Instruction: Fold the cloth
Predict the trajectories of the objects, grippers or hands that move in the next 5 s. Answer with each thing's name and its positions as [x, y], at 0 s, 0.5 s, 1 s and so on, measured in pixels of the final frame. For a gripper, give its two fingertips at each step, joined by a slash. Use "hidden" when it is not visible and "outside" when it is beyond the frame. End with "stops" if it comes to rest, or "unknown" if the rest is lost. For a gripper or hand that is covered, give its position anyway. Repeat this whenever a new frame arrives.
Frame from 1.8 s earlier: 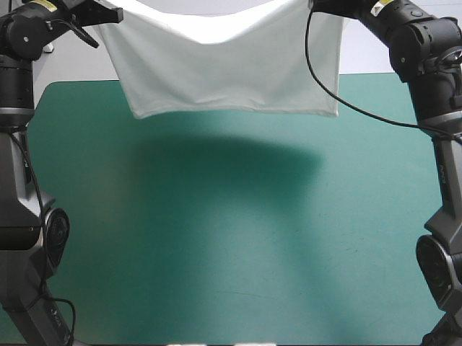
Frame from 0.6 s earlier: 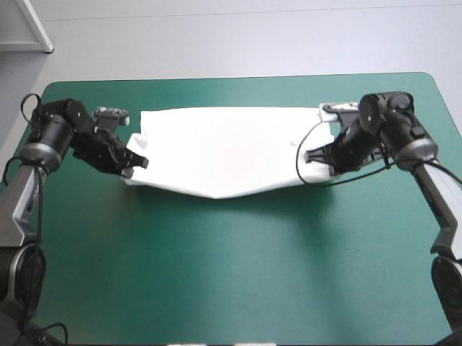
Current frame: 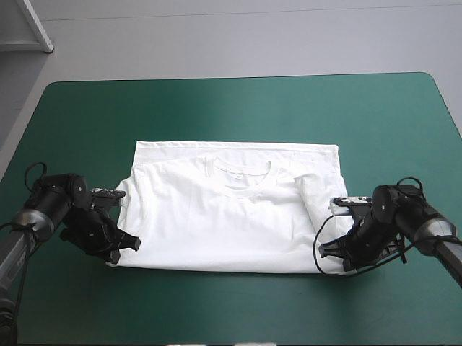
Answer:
white t-shirt: [232, 209] [233, 211] [233, 211] [233, 211] [233, 211] [233, 211] [233, 210] [232, 199] [231, 168] [233, 164] [233, 163]
left gripper: [115, 262]/[113, 261] [129, 261]/[106, 257] [127, 230]/[108, 224] [132, 249]/[111, 245] [124, 257]/[114, 255] [121, 256]/[117, 254] [123, 253]/[120, 251] [127, 227]/[124, 225] [135, 150]/[132, 150] [139, 146]/[134, 145] [147, 139]/[131, 138]
right gripper: [346, 269]/[349, 268] [337, 257]/[354, 251] [340, 247]/[350, 236] [342, 256]/[351, 243] [338, 271]/[347, 261] [336, 274]/[343, 268] [335, 271]/[340, 267] [332, 244]/[335, 243] [321, 169]/[323, 166] [306, 150]/[309, 146] [310, 151]/[320, 140]

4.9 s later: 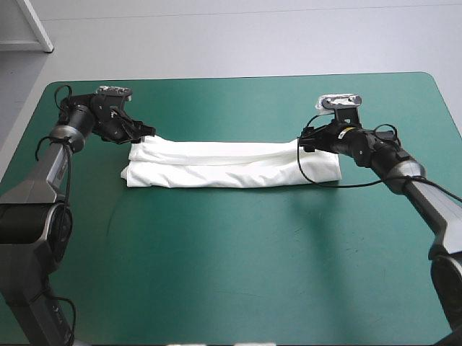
white t-shirt: [233, 163] [233, 163] [233, 162] [233, 162] [234, 159] [230, 157] [224, 155] [216, 156] [201, 160] [189, 163] [186, 163]
left gripper: [143, 141]/[128, 140] [177, 127]/[156, 126] [195, 143]/[182, 143] [213, 160]/[207, 159] [220, 167]/[217, 166] [225, 168]/[222, 167] [234, 171]/[231, 170] [201, 157]/[199, 156] [139, 167]/[137, 166] [109, 181]/[106, 180] [108, 182]/[105, 181]
right gripper: [307, 151]/[318, 141] [330, 151]/[335, 137] [327, 156]/[330, 143] [323, 161]/[326, 150] [320, 161]/[322, 155] [303, 144]/[304, 141] [277, 117]/[279, 114] [251, 113]/[253, 110] [195, 133]/[196, 130] [170, 144]/[177, 141] [195, 137]/[211, 132]

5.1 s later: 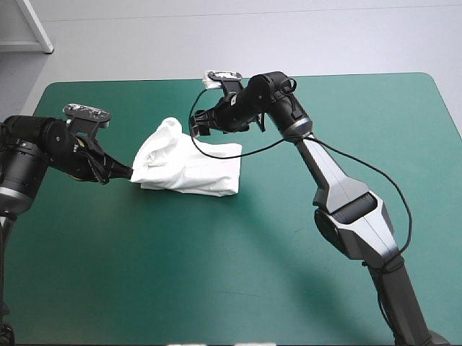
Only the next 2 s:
white t-shirt: [186, 164] [186, 164] [193, 163] [242, 150] [297, 135]
right gripper: [201, 136]/[219, 130] [221, 173]/[238, 165] [232, 171]/[236, 169] [280, 152]/[284, 151] [335, 136]/[339, 134]

